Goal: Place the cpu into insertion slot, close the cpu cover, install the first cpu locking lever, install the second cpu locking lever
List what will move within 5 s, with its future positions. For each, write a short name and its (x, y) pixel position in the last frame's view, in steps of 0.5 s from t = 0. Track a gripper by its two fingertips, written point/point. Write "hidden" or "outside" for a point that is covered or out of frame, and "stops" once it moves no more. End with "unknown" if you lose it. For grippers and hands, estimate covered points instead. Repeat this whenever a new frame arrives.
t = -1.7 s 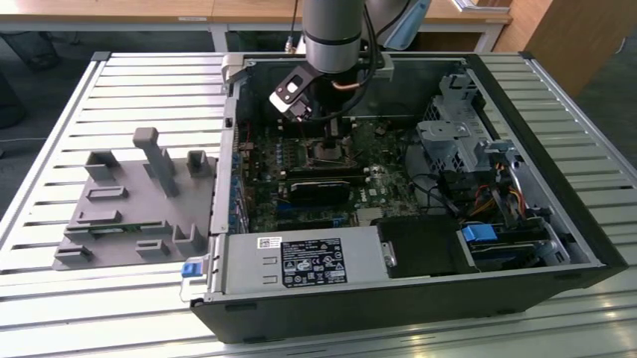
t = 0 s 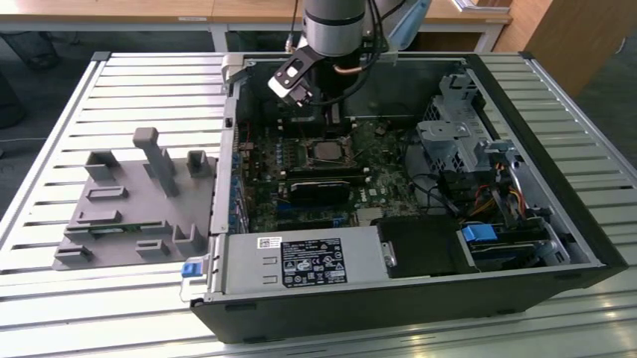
gripper: (330, 141)/(330, 141) (330, 137)/(330, 136) (330, 137)/(330, 137) (330, 139)/(330, 139) (332, 137)/(332, 137) (333, 132)/(333, 132) (338, 132)/(338, 132) (344, 132)/(344, 131) stops

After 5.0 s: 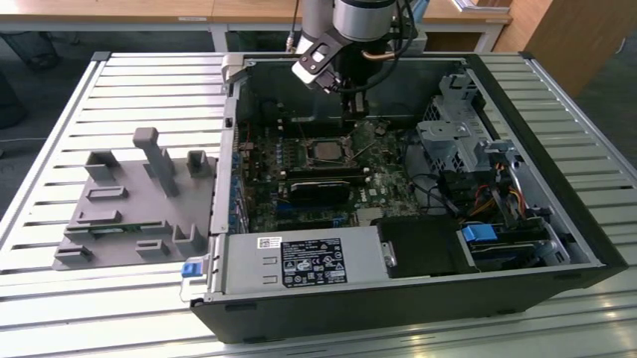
gripper: (347, 131)/(347, 130) (347, 131)/(347, 131) (348, 131)/(348, 131) (348, 131)/(348, 131) (349, 131)/(349, 131) (350, 131)/(350, 130) (353, 131)/(353, 130) (356, 130)/(356, 130) (359, 130)/(359, 130) (363, 130)/(363, 130) (366, 130)/(366, 130)

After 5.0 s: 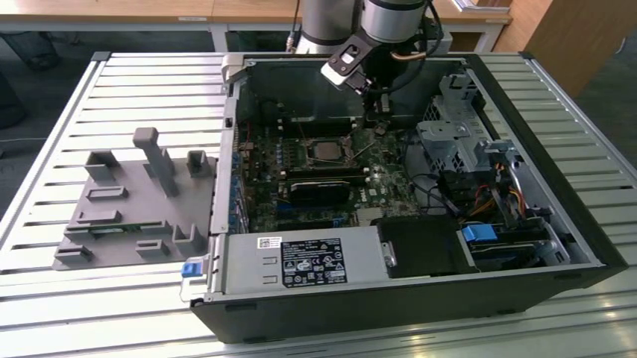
gripper: (366, 130)/(366, 130) (370, 130)/(370, 130) (371, 131)/(371, 130) (373, 130)/(373, 130) (376, 130)/(376, 129) (380, 129)/(380, 129) (382, 130)/(382, 130) (382, 132)/(382, 132) (381, 134)/(381, 133) (378, 134)/(378, 134) (375, 134)/(375, 134)

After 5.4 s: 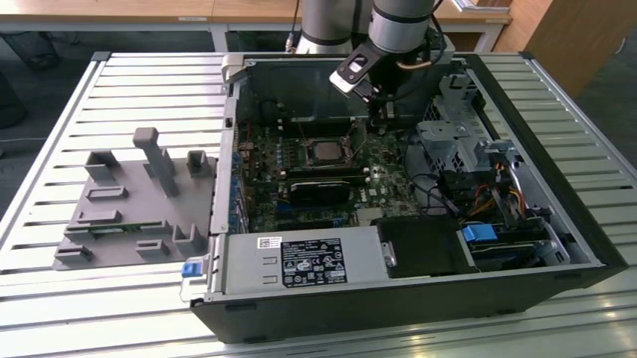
metal CPU locking lever: (358, 147) (356, 146) (354, 145) (352, 143) (350, 143) (349, 143) (347, 143) (346, 143) (343, 143) (341, 144) (338, 145)
gripper: (372, 135)/(372, 134) (366, 135)/(366, 135) (362, 136)/(362, 135) (359, 136)/(359, 136) (357, 136)/(357, 136) (355, 137)/(355, 136) (354, 137)/(354, 137) (351, 138)/(351, 137) (347, 138)/(347, 138) (342, 141)/(342, 140) (341, 144)/(341, 144)

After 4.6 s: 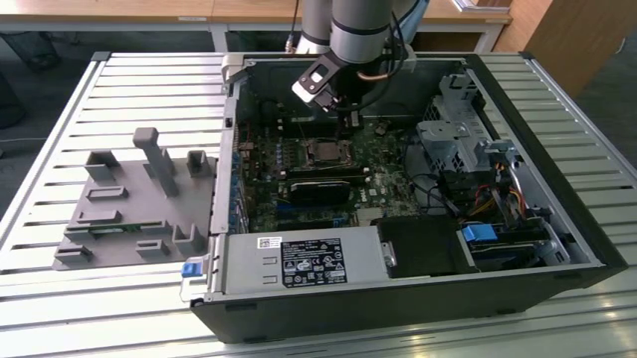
metal CPU locking lever: (340, 144) (338, 145) (335, 147) (333, 149) (331, 152) (330, 154) stops
gripper: (342, 141)/(342, 141) (341, 144)/(340, 144) (331, 145)/(331, 145) (325, 146)/(325, 146) (320, 147)/(320, 147) (318, 149)/(318, 149) (318, 151)/(318, 151) stops

